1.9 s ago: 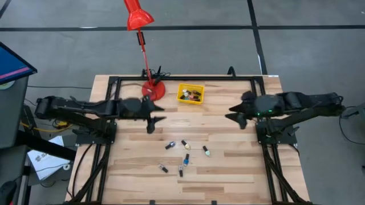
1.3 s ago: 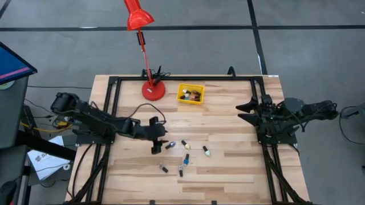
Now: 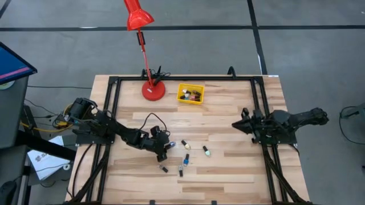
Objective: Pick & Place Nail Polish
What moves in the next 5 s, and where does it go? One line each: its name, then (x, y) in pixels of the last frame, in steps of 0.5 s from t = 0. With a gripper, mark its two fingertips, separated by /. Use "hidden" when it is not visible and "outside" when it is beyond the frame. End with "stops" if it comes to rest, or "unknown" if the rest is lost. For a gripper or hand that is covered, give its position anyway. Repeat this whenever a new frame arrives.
purple nail polish bottle: (170, 145) (170, 145) (170, 144) (171, 140) (172, 128) (174, 117) (179, 109) (186, 101) (193, 94) stops
robot's left gripper: (168, 140)/(171, 148) (167, 141)/(169, 148) (166, 142)/(168, 147) (166, 144)/(166, 145) (166, 144)/(167, 145) (171, 124)/(172, 125) (178, 88)/(179, 90) (190, 89)/(190, 90) (190, 95)/(190, 96) (189, 96)/(190, 97) (187, 96)/(189, 98)

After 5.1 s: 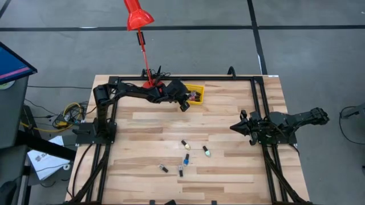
taupe nail polish bottle: (163, 168) (163, 168) (163, 168) (163, 168) (163, 168) (163, 168) (164, 168) (165, 167) (184, 150) (190, 116) (182, 90)
robot's left gripper: (187, 96)/(189, 98) (188, 96)/(190, 100) (173, 140)/(170, 150) (164, 159)/(159, 169) (167, 166)/(162, 175) (167, 167)/(162, 175) (164, 167)/(161, 171) (167, 165)/(166, 169) (185, 149)/(184, 153) (193, 110)/(193, 115) (183, 86)/(184, 90)

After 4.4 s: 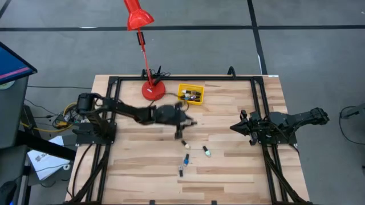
taupe nail polish bottle: (192, 122) (182, 89) (182, 92) (192, 89) (194, 93) (192, 96) stops
robot's left gripper: (194, 120)/(194, 124) (183, 87)/(185, 91) (184, 90)/(185, 94) (193, 87)/(195, 90) (192, 89)/(194, 92) (187, 92)/(189, 95) (185, 93)/(187, 96) (185, 92)/(188, 97) (191, 97)/(191, 105) (188, 131)/(184, 138) (190, 147)/(184, 153)

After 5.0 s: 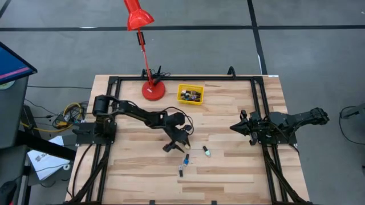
cream nail polish bottle: (185, 145) (185, 145) (185, 145) (185, 145) (186, 136) (186, 114) (185, 95) (187, 87) (192, 87) (191, 90) (191, 91)
robot's left gripper: (190, 147)/(184, 153) (192, 146)/(187, 152) (190, 149)/(185, 154) (188, 150)/(186, 153) (190, 139)/(188, 142) (193, 113)/(192, 117) (191, 87)/(191, 91) (192, 85)/(193, 88) (199, 86)/(200, 89) (195, 88)/(196, 91) (193, 90)/(194, 93)

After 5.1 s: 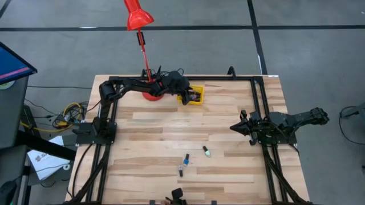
robot's left gripper: (193, 90)/(194, 93) (191, 92)/(192, 95) (191, 92)/(192, 95) (191, 90)/(193, 96) (192, 74)/(195, 81) (168, 59)/(171, 66) (146, 73)/(147, 74) (141, 89)/(141, 89) (144, 103)/(144, 103) (144, 114)/(144, 114) (138, 122)/(138, 122)
robot's right gripper: (230, 128)/(230, 128) (230, 128)/(230, 128) (230, 128)/(230, 128) (230, 128)/(230, 128) (232, 127)/(232, 127) (232, 126)/(232, 126) (231, 122)/(231, 122) (238, 108)/(238, 108) (226, 107)/(226, 107) (215, 127)/(216, 127) (206, 145)/(214, 140)

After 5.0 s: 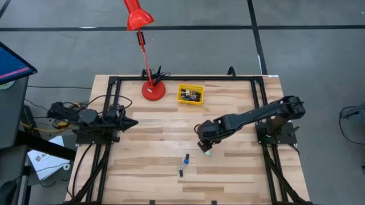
mint green nail polish bottle: (206, 151) (206, 151) (206, 151) hidden hidden hidden hidden hidden (185, 109) stops
robot's right gripper: (206, 145)/(214, 140) (202, 154)/(210, 149) (205, 156)/(212, 150) (206, 153)/(209, 152) (196, 139)/(198, 138) (188, 106)/(188, 106) (182, 110)/(187, 106) (177, 118)/(184, 113) (182, 116)/(189, 111) (181, 119)/(187, 115) (177, 121)/(183, 115)

